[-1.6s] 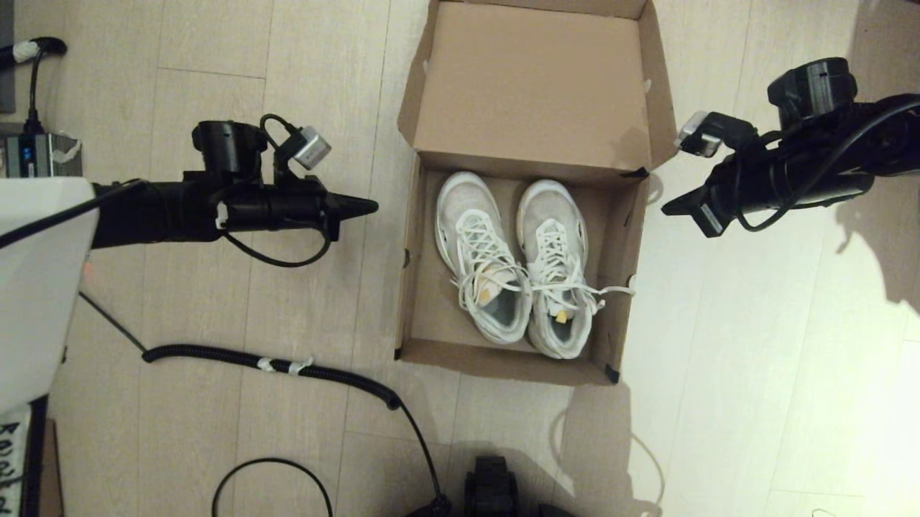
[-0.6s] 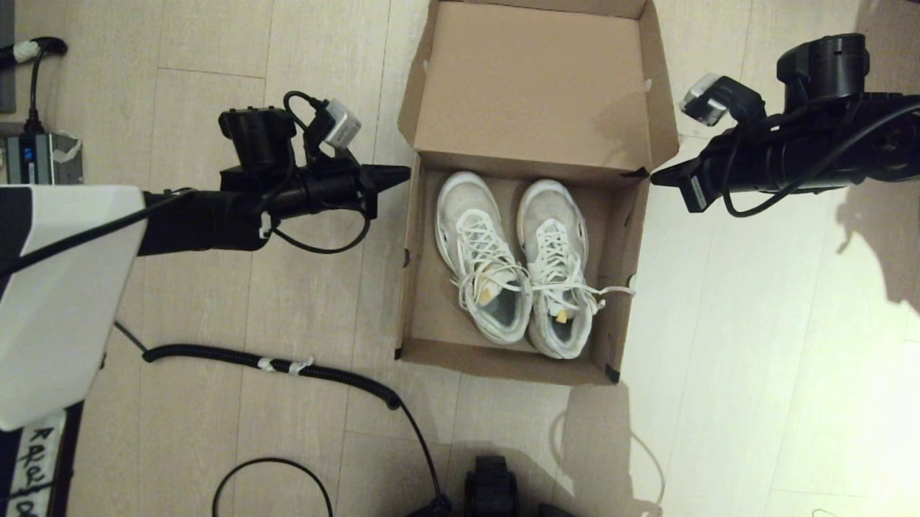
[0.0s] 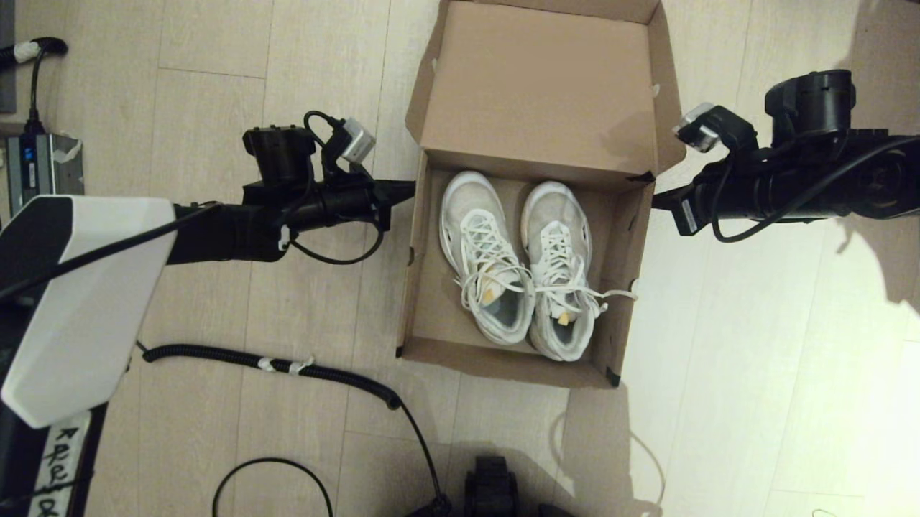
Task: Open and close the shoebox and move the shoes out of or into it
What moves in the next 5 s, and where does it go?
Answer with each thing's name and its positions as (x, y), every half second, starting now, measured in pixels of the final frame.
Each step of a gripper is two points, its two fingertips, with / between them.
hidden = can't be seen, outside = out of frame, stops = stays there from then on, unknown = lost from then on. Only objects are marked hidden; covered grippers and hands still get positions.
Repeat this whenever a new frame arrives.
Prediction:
brown cardboard shoebox: (535, 185) (535, 185) (535, 185) (535, 185) (535, 188) (536, 190) (525, 205) (516, 227) (512, 237) stops
white left-foot sneaker: (486, 257) (486, 257) (486, 257) (486, 257) (482, 264) (479, 270) (475, 307) (466, 328) stops
white right-foot sneaker: (558, 271) (558, 271) (558, 271) (558, 272) (557, 274) (556, 277) (553, 301) (546, 325) (542, 335) stops
robot's left gripper: (418, 193)/(419, 194) (393, 183)/(395, 185) (334, 97)/(335, 97) (438, 154)/(440, 155) (469, 257)/(471, 257) (479, 305)/(480, 306) (467, 351)/(469, 352) (455, 379)/(456, 380) (456, 365)/(457, 366) (460, 303)/(462, 304) (320, 223)/(322, 224)
robot's right gripper: (645, 200)/(647, 199) (676, 166)/(678, 165) (728, 92)/(730, 91) (601, 177)/(603, 177) (571, 251)/(573, 250) (559, 296)/(561, 295) (562, 332)/(564, 331) (580, 385)/(582, 385) (592, 373)/(594, 372) (646, 313)/(648, 312) (700, 232)/(702, 230)

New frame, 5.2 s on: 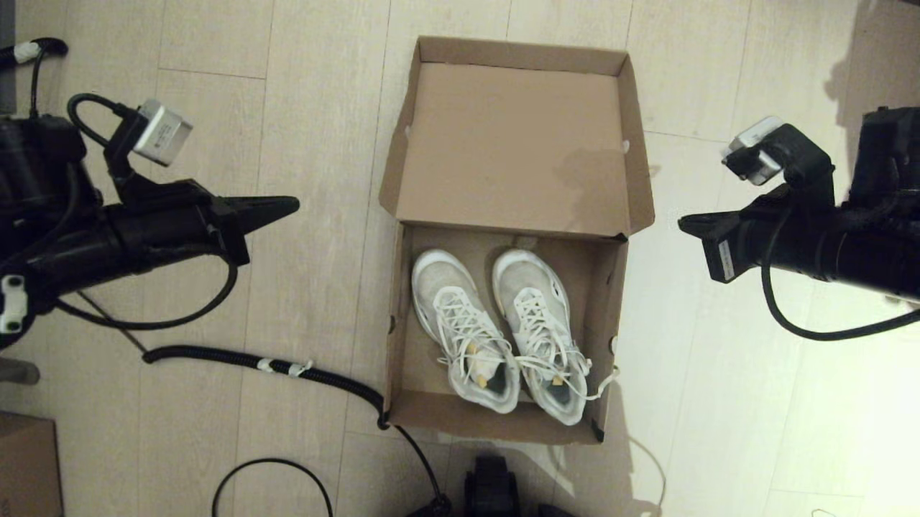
brown cardboard shoebox: (512, 237) (512, 237) (512, 237) (513, 237) (513, 237) (513, 235) (513, 231) (513, 220) (514, 209) (515, 198) (515, 191)
white left-foot sneaker: (464, 330) (464, 330) (464, 330) (464, 330) (464, 330) (465, 328) (466, 325) (466, 321) (466, 314) (467, 308) (469, 304)
white right-foot sneaker: (540, 335) (540, 335) (540, 335) (540, 335) (540, 335) (540, 333) (540, 331) (540, 326) (543, 318) (545, 309) (545, 306)
robot's left gripper: (287, 212)/(289, 213) (294, 216)/(295, 217) (319, 213)/(320, 214) (343, 203)/(344, 204) (383, 184)/(384, 184) (403, 178)/(404, 179) (406, 170)/(407, 171) (408, 167)/(409, 167) (409, 161)/(410, 161) (408, 154)/(409, 155) (406, 152)/(407, 152)
robot's right gripper: (680, 222)/(682, 220) (667, 227)/(669, 226) (655, 237)/(656, 236) (641, 232)/(642, 231) (635, 233)/(636, 232) (628, 225)/(630, 224) (622, 204)/(624, 203) (622, 191)/(624, 190) (623, 178)/(624, 177) (623, 164)/(625, 163) (624, 156)/(626, 155)

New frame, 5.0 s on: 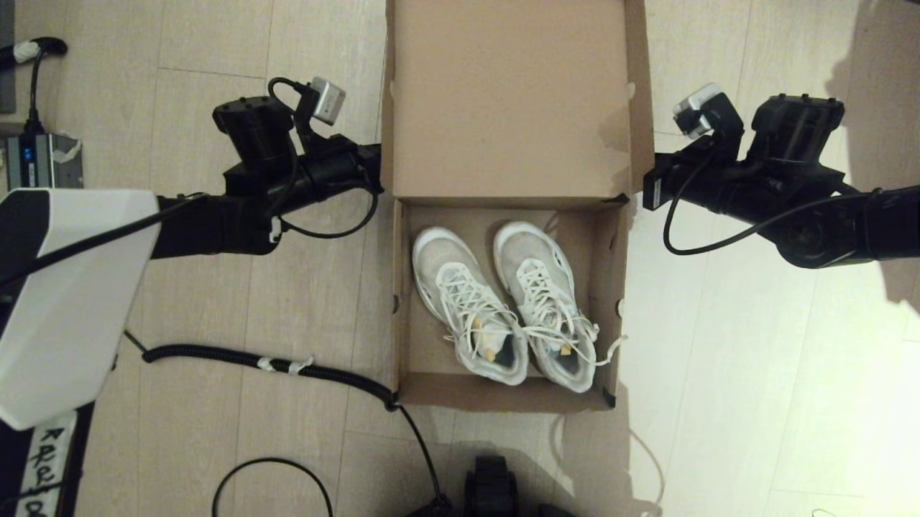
brown cardboard shoebox: (515, 191) (516, 190) (514, 191) (513, 189) (513, 185) (517, 177) (522, 171) (530, 165) (543, 161) (550, 158) (555, 157)
white left-foot sneaker: (469, 304) (469, 304) (469, 304) (469, 304) (470, 300) (471, 295) (471, 293) (473, 291) (476, 289) stops
robot's left gripper: (406, 152)/(407, 152) (405, 152)/(406, 153) (397, 151)/(398, 151) (401, 150)/(402, 151) (404, 148)/(405, 149) (405, 141)/(406, 142) (405, 134)/(406, 134) (402, 113)/(403, 113) (411, 92)/(412, 93) (410, 70)/(411, 70) (411, 54)/(412, 54)
robot's right gripper: (624, 156)/(626, 155) (629, 147)/(631, 147) (628, 155)/(630, 155) (628, 148)/(630, 148) (626, 137)/(628, 137) (634, 120)/(636, 120) (639, 113)/(640, 113) (659, 90)/(661, 90) (685, 67)/(686, 68) (714, 56)/(716, 57) (747, 44)/(748, 46)

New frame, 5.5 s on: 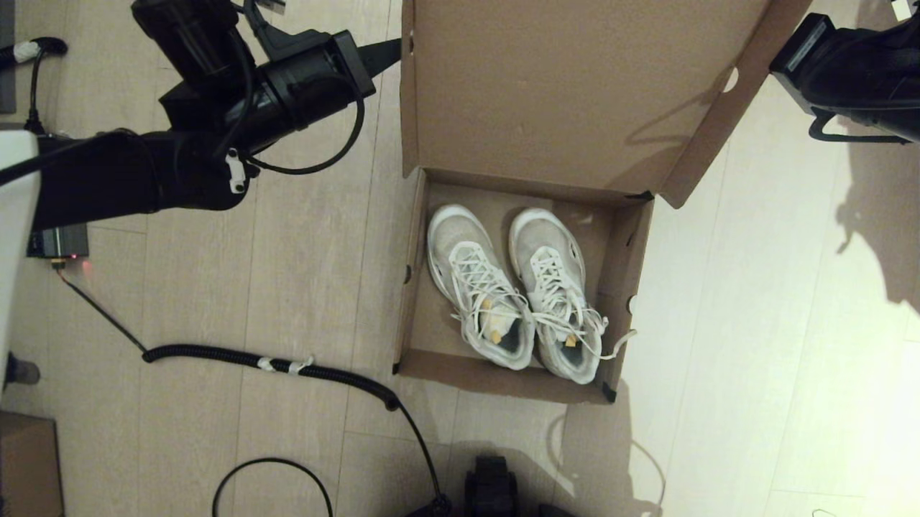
brown cardboard shoebox: (556, 158) (544, 180) (535, 195) (535, 195) (535, 195) (535, 195) (534, 195) (532, 195) (527, 194) stops
robot's left gripper: (414, 51)/(415, 51) (409, 43)/(410, 42) (416, 39)/(417, 38) (412, 70)/(413, 70) (391, 139)/(392, 139) (395, 162)/(396, 162) (403, 166)/(404, 166) (413, 175)/(414, 176) (408, 160)/(409, 161) (405, 154)/(406, 155) (405, 151)/(406, 152)
robot's right gripper: (742, 51)/(743, 53) (734, 48)/(735, 50) (720, 14)/(721, 16) (702, 70)/(703, 70) (707, 134)/(709, 133) (693, 147)/(694, 146) (673, 151)/(675, 151) (666, 163)/(667, 163) (651, 176)/(653, 176) (645, 190)/(646, 190) (641, 172)/(643, 172)

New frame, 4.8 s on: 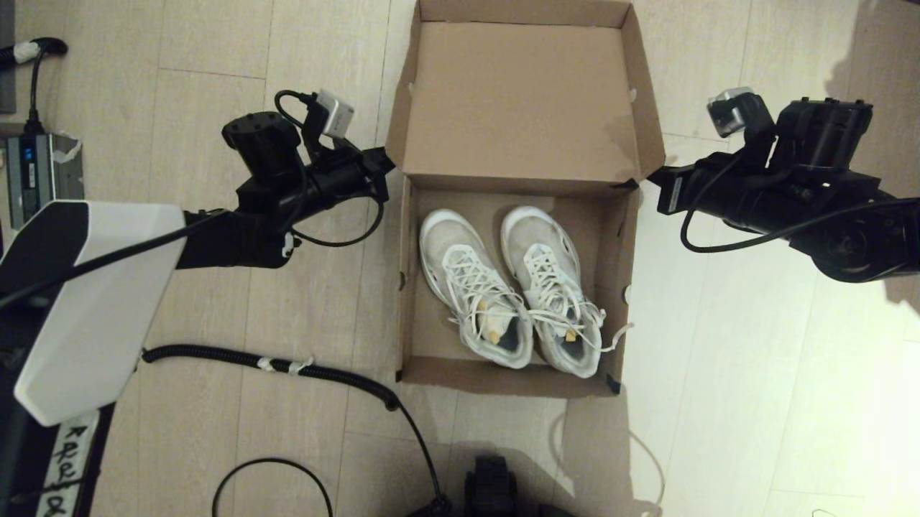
brown cardboard shoebox: (520, 192) (520, 192) (520, 192) (520, 192) (519, 192) (515, 191) (515, 191) (515, 191) (515, 191) (520, 181) (522, 174)
white right-foot sneaker: (551, 290) (551, 290) (551, 290) (551, 290) (550, 290) (549, 289) (549, 289) (549, 289) (549, 289) (559, 275) (558, 269)
robot's right gripper: (643, 170)/(644, 170) (638, 176)/(639, 176) (641, 172)/(643, 172) (642, 163)/(644, 163) (646, 147)/(647, 148) (641, 176)/(642, 176) (631, 175)/(632, 175) (631, 171)/(632, 171) (627, 169)/(628, 169) (637, 150)/(638, 150) (643, 151)/(645, 151)

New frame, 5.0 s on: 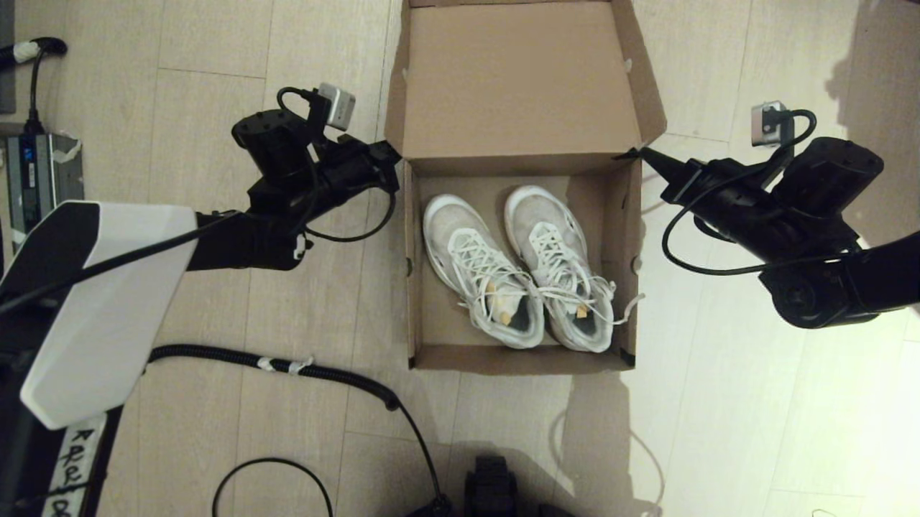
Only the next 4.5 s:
brown cardboard shoebox: (522, 174) (522, 174) (526, 171) (533, 169) (537, 172) (538, 173) (540, 175) (538, 173) (541, 168) (544, 161)
white left-foot sneaker: (482, 271) (482, 271) (482, 268) (484, 262) (485, 261) (486, 259) (487, 258) (486, 258) (490, 257) (495, 255)
robot's left gripper: (411, 145)/(412, 146) (406, 143)/(408, 144) (404, 133)/(406, 134) (409, 125)/(410, 126) (411, 119)/(412, 120) (417, 122)/(418, 123) (425, 132)/(426, 132) stops
robot's right gripper: (643, 151)/(645, 151) (642, 151)/(643, 152) (643, 146)/(644, 146) (650, 136)/(651, 136) (655, 125)/(656, 126) (726, 119)/(727, 119) (691, 136)/(692, 136) (655, 154)/(656, 155) (654, 146)/(656, 146) (658, 135)/(660, 136)

